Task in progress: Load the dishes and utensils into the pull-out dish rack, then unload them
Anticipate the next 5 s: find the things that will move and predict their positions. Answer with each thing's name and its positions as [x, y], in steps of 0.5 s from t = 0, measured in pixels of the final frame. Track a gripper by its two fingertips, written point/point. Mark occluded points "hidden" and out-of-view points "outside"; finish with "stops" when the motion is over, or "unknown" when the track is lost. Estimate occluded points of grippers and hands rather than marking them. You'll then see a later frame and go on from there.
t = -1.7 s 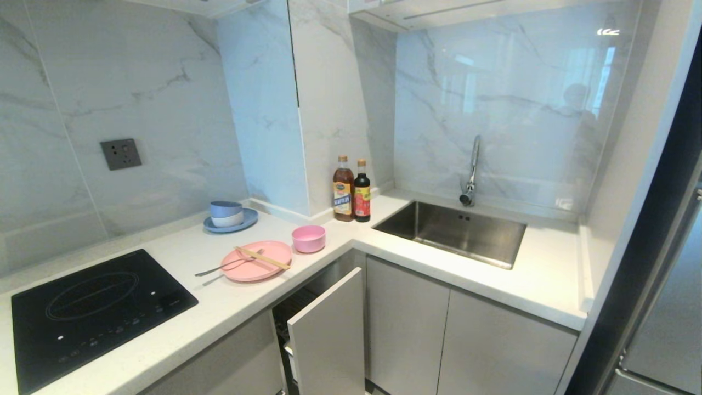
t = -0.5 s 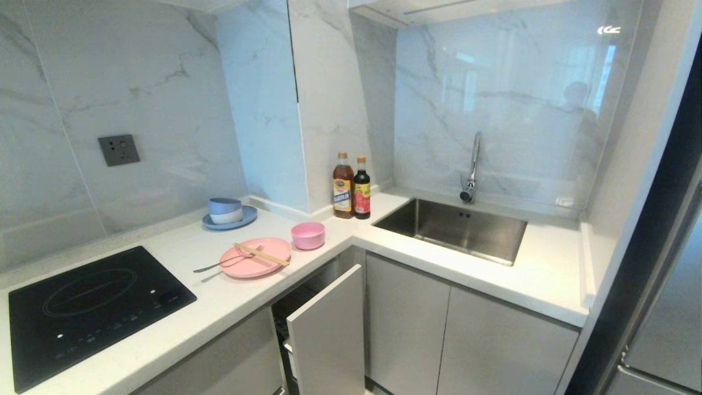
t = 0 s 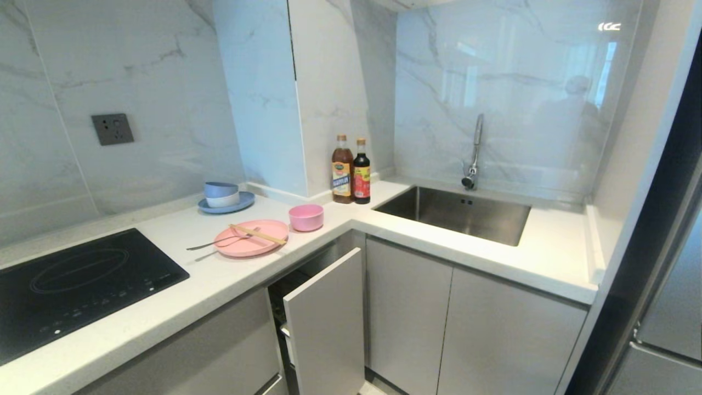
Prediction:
pull-out dish rack drawer: [316, 325] [313, 312] [311, 304] [310, 297] stops
pair of wooden chopsticks: [258, 235] [253, 209] [250, 193] [247, 177] [246, 170] stops
pink plate: [251, 238] [246, 213] [243, 198] [240, 183] [238, 176] stops
metal fork: [218, 241] [211, 216] [208, 199] [204, 182] [203, 174] stops
robot's left gripper: outside outside outside outside outside outside outside outside [88, 51]/[90, 51] [205, 159]/[206, 160] [242, 179]/[243, 179]

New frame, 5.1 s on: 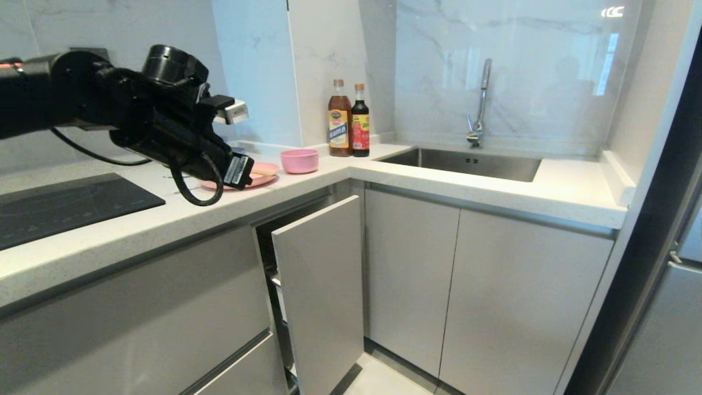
pull-out dish rack drawer: [309, 293] [309, 293] [309, 293] [309, 293] [313, 295] [321, 299] [328, 302] [341, 307] [357, 313] [365, 316] [366, 317]
robot's left gripper: [248, 185]/[251, 186] [250, 193]/[278, 202] [266, 201]/[300, 212] [275, 215]/[308, 224] [283, 223]/[316, 232] [298, 229]/[332, 239] [324, 236]/[358, 246] [356, 243]/[394, 255] [384, 256]/[425, 271] [407, 268]/[452, 288] [419, 275]/[465, 297]

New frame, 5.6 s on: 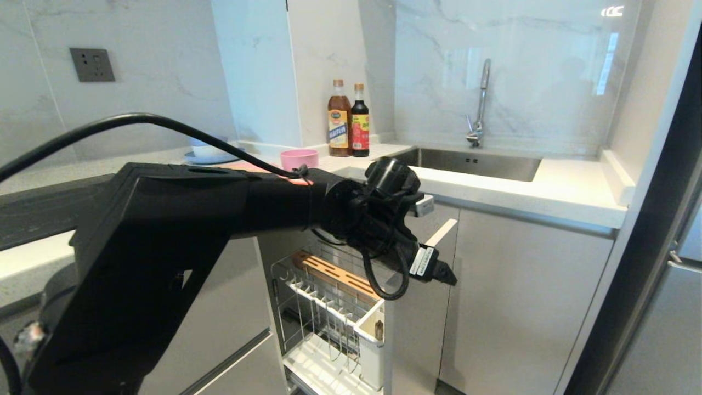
metal fork: hidden hidden hidden [203, 174] [203, 174] [203, 174] [203, 174] [203, 174] [203, 174] [203, 174] [192, 166]
robot's left gripper: [407, 266]/[452, 285] [382, 249]/[423, 264] [374, 220]/[378, 222] [264, 196]/[265, 196] outside outside outside stops

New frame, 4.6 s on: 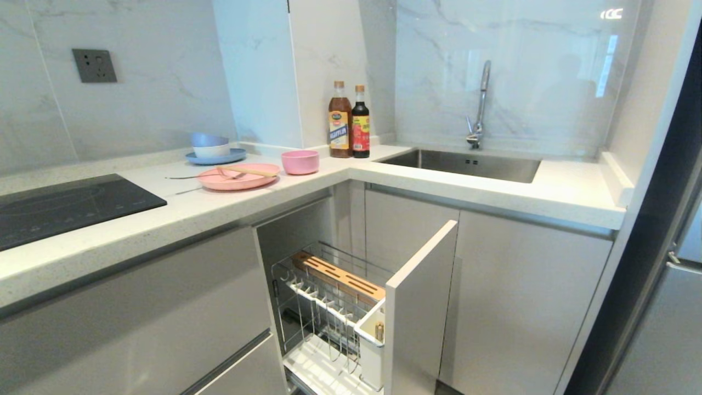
pull-out dish rack drawer: [367, 318] [367, 311] [366, 301] [366, 292] [365, 283] [364, 273] [364, 262] stops
pair of wooden chopsticks: [246, 170] [235, 156] [217, 135] [192, 112] [160, 86] [111, 53] [27, 10] [10, 2] stops
pink plate: [238, 176] [227, 163] [208, 143] [181, 120] [149, 95] [101, 65] [33, 22] [17, 12] stops
metal fork: [203, 174] [187, 162] [161, 143] [126, 122] [82, 100] [36, 70] [2, 29] [0, 19] stops

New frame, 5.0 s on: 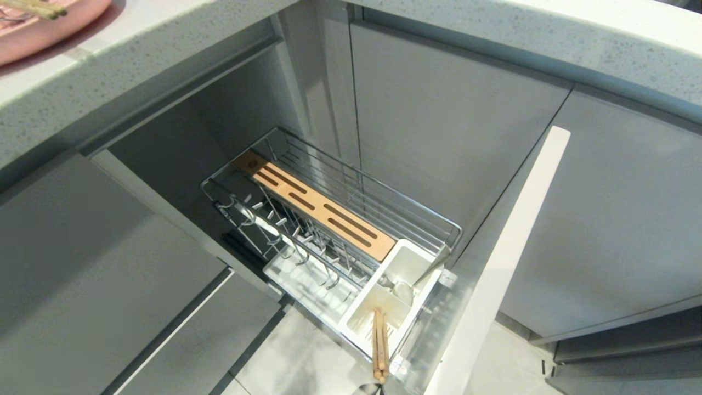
robot's left gripper: outside outside outside outside outside outside outside outside outside [13, 33]/[71, 8] [36, 23]/[47, 18]

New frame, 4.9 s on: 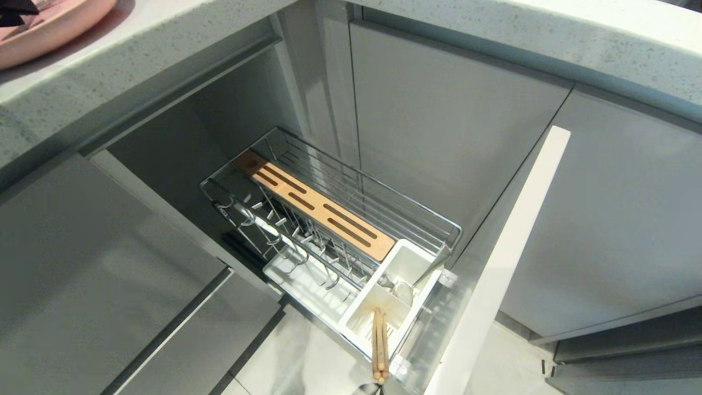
pair of wooden chopsticks: hidden hidden hidden hidden hidden hidden [49, 156] [115, 236] [170, 282] [219, 312] [269, 342]
robot's left gripper: [36, 23]/[47, 18] [20, 14]/[31, 9] outside outside outside outside [25, 229]/[8, 221] [158, 270]/[159, 269] [268, 313]/[277, 316] [305, 331]/[314, 337] [320, 343]/[329, 350]

